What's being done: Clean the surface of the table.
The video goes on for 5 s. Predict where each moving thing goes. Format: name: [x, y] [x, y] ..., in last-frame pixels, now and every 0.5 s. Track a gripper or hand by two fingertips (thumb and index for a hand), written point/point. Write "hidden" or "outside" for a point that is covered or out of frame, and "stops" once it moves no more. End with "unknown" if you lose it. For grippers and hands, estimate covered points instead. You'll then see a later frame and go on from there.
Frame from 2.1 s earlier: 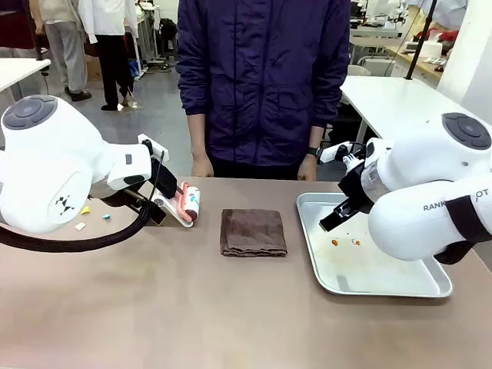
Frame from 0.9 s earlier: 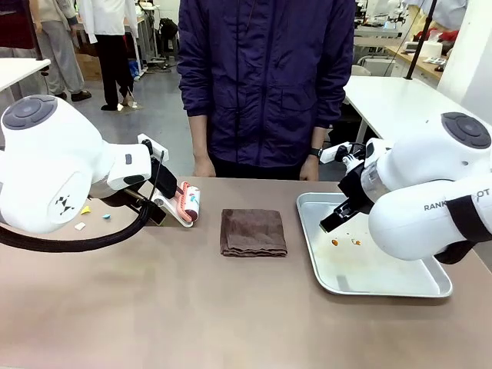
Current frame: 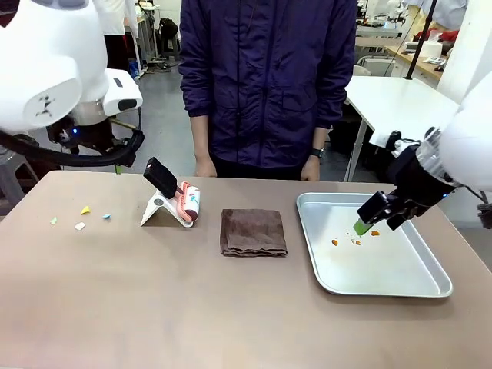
robot's left gripper: [119, 171]/[77, 156] [119, 177]/[78, 163] [135, 180]/[97, 169] [103, 161]/[84, 174] [48, 167]/[41, 204] [46, 167]/[37, 206] [49, 167]/[39, 205] [58, 155]/[48, 193] [112, 130]/[100, 167] [124, 157]/[105, 179] [133, 171]/[111, 188]
robot's right gripper: [389, 227]/[357, 229] [383, 228]/[352, 233] [383, 228]/[352, 232] [400, 224]/[380, 201] [450, 219]/[446, 174] [481, 213]/[490, 165] [480, 213]/[490, 166] [455, 205]/[454, 164] [348, 205]/[323, 185] [302, 212]/[271, 198] [297, 221]/[265, 207]

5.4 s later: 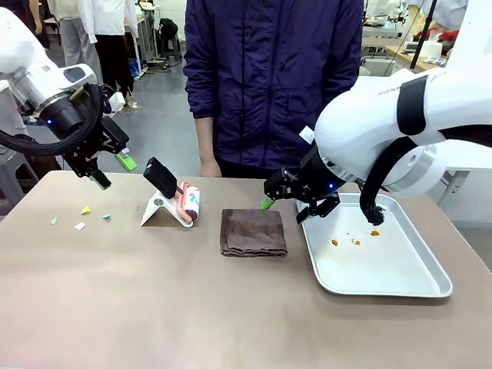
robot's left gripper: [134, 171]/[111, 187] [157, 169]/[133, 183] [165, 182]/[137, 192] [177, 185]/[148, 196] [171, 180]/[142, 192] [175, 173]/[149, 191] [176, 171]/[150, 190] [177, 168]/[152, 188] [174, 174]/[161, 185] [171, 177]/[165, 182] [169, 176]/[164, 180]
robot's right gripper: [296, 221]/[264, 207] [287, 217]/[254, 208] [281, 211]/[249, 205] [282, 214]/[250, 208] [283, 217]/[251, 211] [283, 220]/[252, 215] [290, 225]/[258, 221] [288, 230]/[257, 226] [278, 232]/[259, 228] [270, 231]/[266, 230] [269, 231]/[267, 230]

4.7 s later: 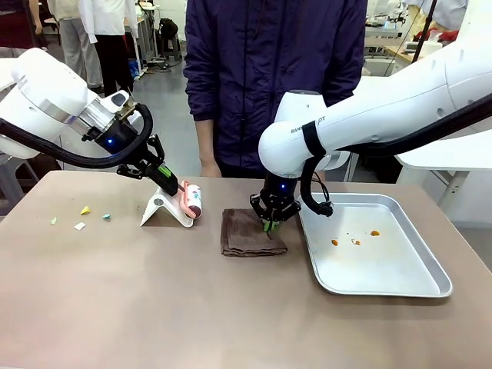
pink lint roller with black handle: [177, 190] [177, 186] [174, 168] [131, 169] [89, 170] [47, 176] [25, 185] [22, 188] stops
brown cloth: [253, 233] [251, 233] [242, 222] [304, 208] [366, 194] [426, 188] [442, 204] [443, 207] [443, 207] [443, 207] [438, 208]
hand on the right: [307, 184]/[312, 191] [307, 184]/[312, 191] [307, 183]/[312, 191] [307, 182]/[312, 190] [307, 181]/[313, 188] [307, 180]/[312, 188] [305, 180]/[311, 188] [305, 179]/[310, 187] [310, 170]/[322, 181] [316, 158]/[338, 175] [320, 151]/[347, 171]
robot's left gripper: [170, 177]/[165, 181] [169, 174]/[163, 178] [164, 155]/[159, 161] [126, 141]/[123, 149] [70, 129]/[69, 138] [29, 165]/[30, 173] outside stops
robot's right gripper: [269, 231]/[267, 230] [268, 230]/[266, 230] [253, 208]/[251, 207] [255, 197]/[254, 195] [335, 189]/[335, 186] [440, 167]/[441, 165] [460, 190]/[461, 188] stops

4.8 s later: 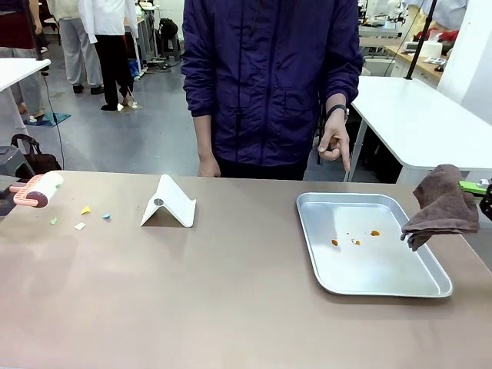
brown cloth: [443, 207] [430, 211] [417, 214] [404, 218] [383, 227] [377, 234] [372, 230] [367, 230] [348, 237] [336, 242] [355, 235]
hand on the left: [219, 179]/[214, 188] [218, 180]/[213, 189] [218, 180]/[212, 189] [217, 181]/[211, 190] [214, 182]/[208, 191] [201, 182]/[196, 191] [191, 192]/[186, 201] [187, 193]/[182, 202] [191, 185]/[187, 195] [200, 181]/[194, 191] [218, 179]/[213, 188]
hand on the right: [320, 151]/[347, 171] [320, 151]/[347, 171] [320, 152]/[347, 172] [320, 152]/[347, 172] [317, 155]/[344, 175] [297, 179]/[303, 185] [295, 184]/[301, 191] [293, 185]/[299, 192] [293, 181]/[299, 188] [296, 179]/[301, 185] [302, 179]/[307, 185]
robot's right gripper: [458, 189]/[459, 187] [458, 190]/[459, 187] [451, 177]/[452, 175] [409, 207]/[409, 205] [395, 220]/[394, 220] [384, 232]/[383, 232] [377, 229]/[375, 229] [374, 231]/[373, 231] [352, 235]/[351, 235] [337, 242]/[335, 243] [364, 234]/[362, 234]

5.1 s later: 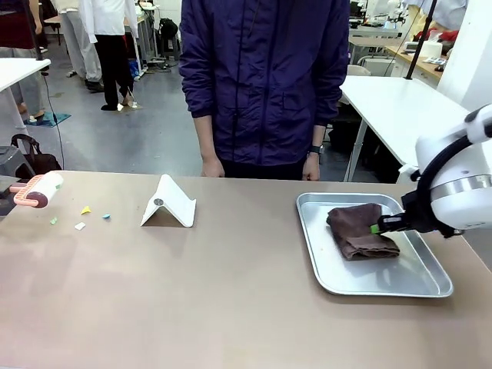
brown cloth: [361, 232] [374, 224] [377, 218] [388, 205] [435, 182] [478, 176] [475, 179] [445, 194] [370, 227] [346, 239] [327, 249]
robot's right gripper: [372, 232]/[371, 232] [391, 223]/[389, 222] [377, 222]/[375, 221] [394, 188]/[394, 187] [451, 159]/[453, 156] outside outside [447, 175]/[449, 172] [370, 210]/[371, 208] [333, 228]/[333, 226] [324, 244]/[323, 243]

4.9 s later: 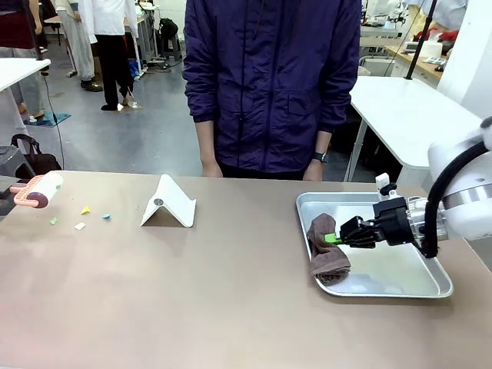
brown cloth: [327, 249] [327, 251] [332, 249] [344, 242] [356, 235] [358, 233] [345, 239] [333, 244] [329, 245] [355, 221] [386, 191]
hand on the left: [221, 183]/[216, 192] [221, 182]/[216, 191] [221, 180]/[216, 190] [221, 180]/[216, 189] [221, 179]/[216, 188] [221, 179]/[216, 188] [221, 178]/[216, 187] [221, 177]/[215, 186] [222, 177]/[216, 185] [224, 176]/[218, 183] [225, 175]/[220, 182]
robot's right gripper: [326, 242]/[325, 241] [320, 247]/[319, 247] [319, 250]/[318, 250] [329, 244]/[328, 244] [359, 232]/[357, 232] [365, 223]/[363, 223] [343, 233]/[341, 233] [326, 242]/[325, 242] [321, 248]/[320, 248] [353, 208]/[352, 206] [427, 156]/[429, 153]

